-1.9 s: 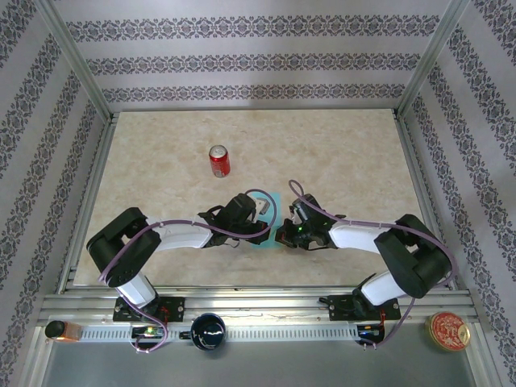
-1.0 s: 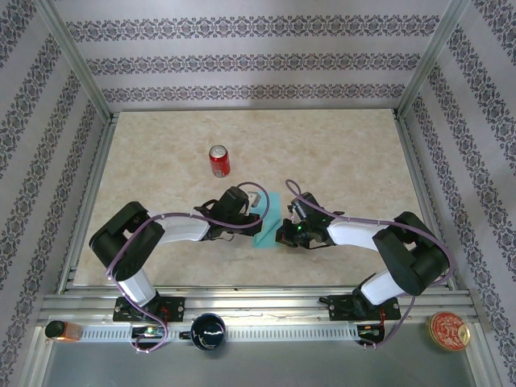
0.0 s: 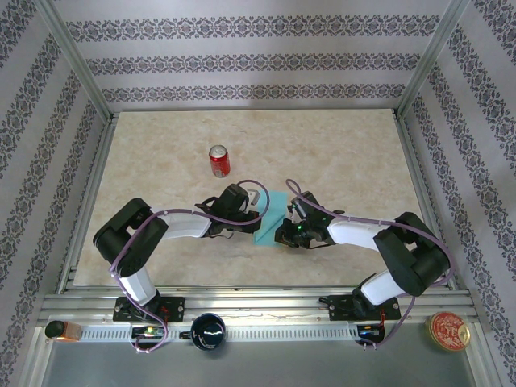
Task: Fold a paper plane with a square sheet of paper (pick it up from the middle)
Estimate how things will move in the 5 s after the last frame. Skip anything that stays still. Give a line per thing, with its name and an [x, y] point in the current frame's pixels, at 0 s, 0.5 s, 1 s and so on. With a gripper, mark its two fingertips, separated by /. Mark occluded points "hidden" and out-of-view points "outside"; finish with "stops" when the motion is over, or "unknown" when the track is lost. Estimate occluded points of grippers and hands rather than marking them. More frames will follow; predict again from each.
robot's right gripper: [275, 240]/[277, 241] [275, 241]/[275, 241] [275, 241]/[275, 241] [275, 240]/[276, 241] [275, 240]/[276, 241] [276, 240]/[276, 241] [275, 230]/[277, 230] [269, 221]/[269, 221] [270, 224]/[270, 224] [275, 214]/[275, 214] [283, 219]/[283, 219]

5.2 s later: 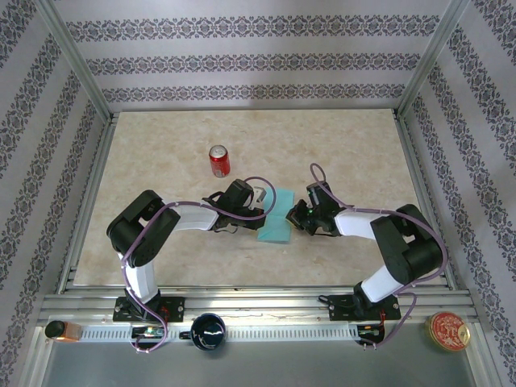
robot's left gripper: [263, 220]/[263, 220] [263, 220]/[263, 220] [263, 220]/[264, 220] [259, 219]/[266, 221] [269, 222]/[270, 222] [279, 226]/[280, 226] [276, 232]/[277, 232] [271, 239]/[272, 239] [268, 243]/[269, 243] [261, 234]/[263, 234] [270, 225]/[270, 225]

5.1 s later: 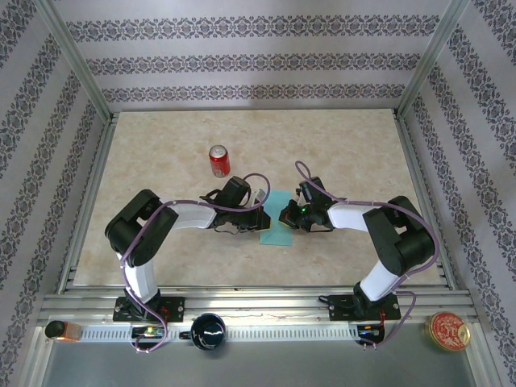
robot's left gripper: [270, 226]/[271, 226] [271, 232]/[272, 232] [270, 235]/[271, 234] [270, 235]/[271, 235] [271, 235]/[271, 235] [271, 236]/[271, 236] [271, 236]/[271, 236] [271, 237]/[271, 237] [271, 236]/[271, 236] [280, 225]/[280, 225] [279, 237]/[279, 237]
robot's right gripper: [280, 220]/[281, 220] [280, 220]/[281, 220] [279, 217]/[280, 218] [279, 223]/[280, 223] [290, 215]/[290, 216] [282, 210]/[282, 210] [286, 218]/[287, 218] [289, 209]/[290, 210] [285, 221]/[286, 221] stops

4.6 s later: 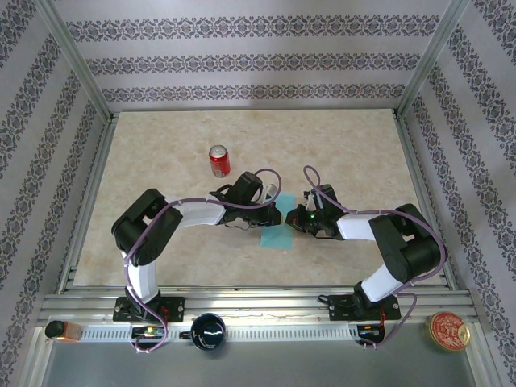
robot's left gripper: [282, 222]/[282, 222] [278, 237]/[278, 237] [272, 242]/[274, 242] [270, 242]/[273, 242] [269, 241]/[269, 241] [268, 244]/[268, 244] [260, 252]/[260, 252] [272, 233]/[272, 233] [271, 237]/[271, 237] stops
robot's right gripper: [286, 220]/[286, 221] [286, 220]/[286, 221] [286, 221]/[287, 221] [286, 220]/[286, 221] [283, 217]/[285, 218] [279, 227]/[279, 227] [279, 225]/[279, 225] [279, 225]/[279, 225] [278, 223]/[279, 223] [277, 228]/[277, 228] [291, 219]/[291, 219]

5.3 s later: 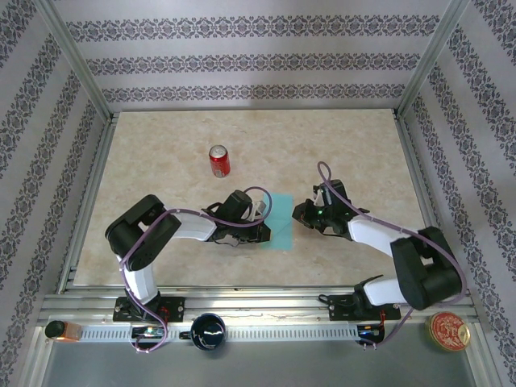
light blue folded paper: [277, 222] [277, 222] [277, 222] [276, 225] [274, 226] [273, 227] [273, 227] [273, 227] [273, 227] [273, 227] [296, 210]
robot's left gripper: [270, 238]/[271, 238] [275, 212]/[277, 212] [269, 227]/[270, 227] [269, 232]/[269, 232] [268, 233]/[268, 233] [267, 234]/[268, 234] [268, 234]/[268, 234] [268, 234]/[268, 234] [264, 230]/[269, 230] [245, 206]/[253, 205] [221, 208]/[234, 207]
robot's right gripper: [292, 215]/[294, 216] [290, 232]/[293, 234] [288, 241]/[291, 244] [283, 241]/[288, 245] [284, 239]/[290, 244] [278, 236]/[284, 241] [278, 221]/[285, 227] [280, 221]/[284, 224] [281, 221]/[282, 222] [282, 221]/[283, 222] [298, 203]/[298, 203]

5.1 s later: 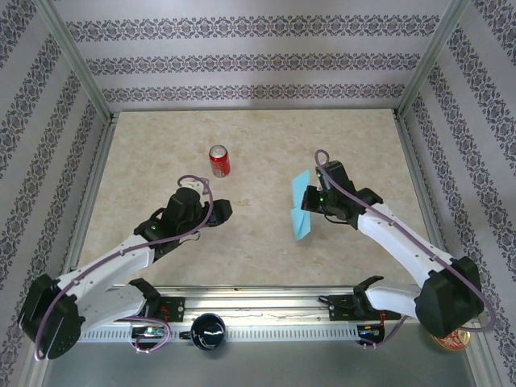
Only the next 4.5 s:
light blue folded paper: [302, 206] [314, 211] [269, 221] stops
robot's left gripper: [217, 207]/[230, 205] [181, 202]/[195, 196] [169, 207]/[184, 201] [208, 211]/[218, 209] [243, 218]/[251, 216] [248, 223]/[256, 220] [248, 227]/[255, 224] [250, 228]/[255, 226] stops
robot's right gripper: [305, 199]/[306, 199] [311, 198]/[312, 197] [256, 215]/[260, 213] [271, 217]/[275, 218] [278, 223]/[278, 223] stops

